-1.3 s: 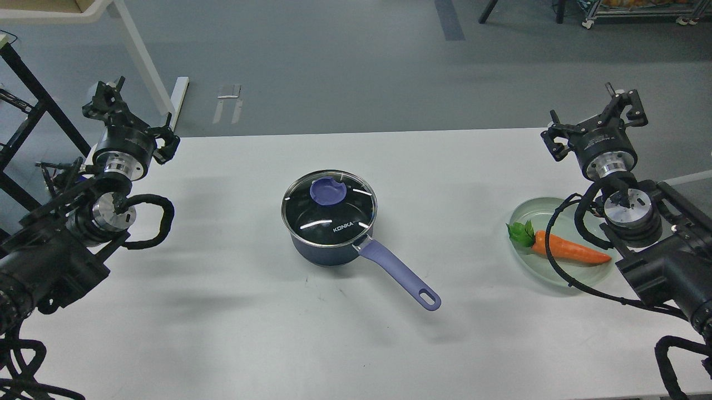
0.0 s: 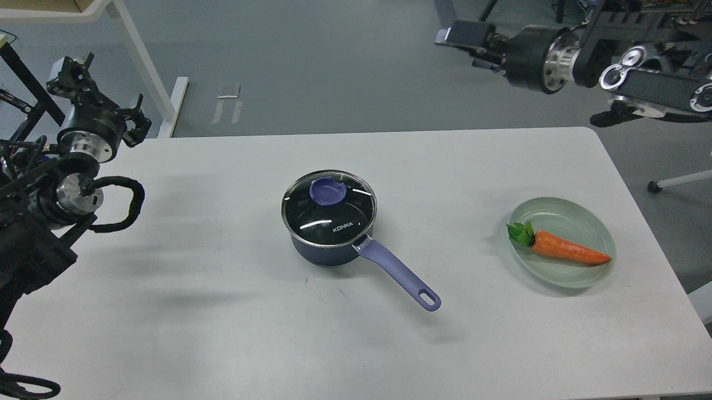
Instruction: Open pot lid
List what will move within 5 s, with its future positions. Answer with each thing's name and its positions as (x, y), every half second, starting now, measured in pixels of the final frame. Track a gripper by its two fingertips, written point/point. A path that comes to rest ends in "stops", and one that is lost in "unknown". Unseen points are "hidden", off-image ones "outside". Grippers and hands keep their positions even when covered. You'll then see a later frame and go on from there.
glass lid with blue knob: (329, 207) (329, 207) (329, 207) (329, 207) (327, 208) (323, 209) (319, 210) (319, 212) (318, 215) (320, 216) (277, 179)
robot's left gripper: (101, 62)/(144, 99) (120, 49)/(159, 90) (112, 36)/(153, 79) (114, 29)/(155, 73) (117, 25)/(158, 70) outside/(244, 43) (360, 128)/(329, 106) (354, 196)/(330, 161) (347, 214)/(326, 180) (344, 211)/(334, 194) (306, 167)/(297, 152)
robot's right gripper: (414, 70)/(452, 81) (372, 224)/(405, 207) (389, 273)/(414, 257) (387, 282)/(403, 271) (390, 278)/(397, 273) (388, 277)/(393, 274) (385, 280)/(390, 276) stops

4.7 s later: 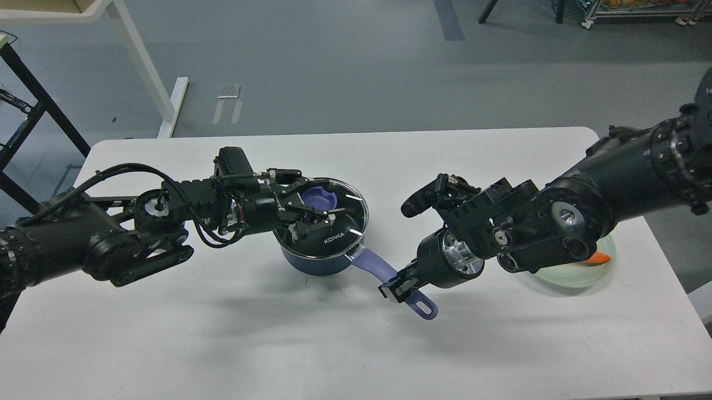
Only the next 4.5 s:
glass lid with blue knob: (320, 217) (253, 180) (165, 213) (143, 230) (150, 235) stops
robot's left gripper: (344, 210)/(335, 195) (262, 158)/(250, 143) (157, 202)/(141, 192) (169, 221)/(142, 204) (167, 207)/(129, 190) (111, 88)/(80, 107) (89, 13)/(97, 58) (124, 25)/(151, 70) (132, 57)/(173, 93) unknown
robot's right gripper: (387, 287)/(392, 283) (388, 284)/(393, 280) (387, 284)/(393, 280) (388, 285)/(393, 281) (385, 285)/(395, 277) (371, 280)/(404, 258) (381, 104)/(417, 112) outside/(493, 46) (566, 40)/(520, 77) unknown

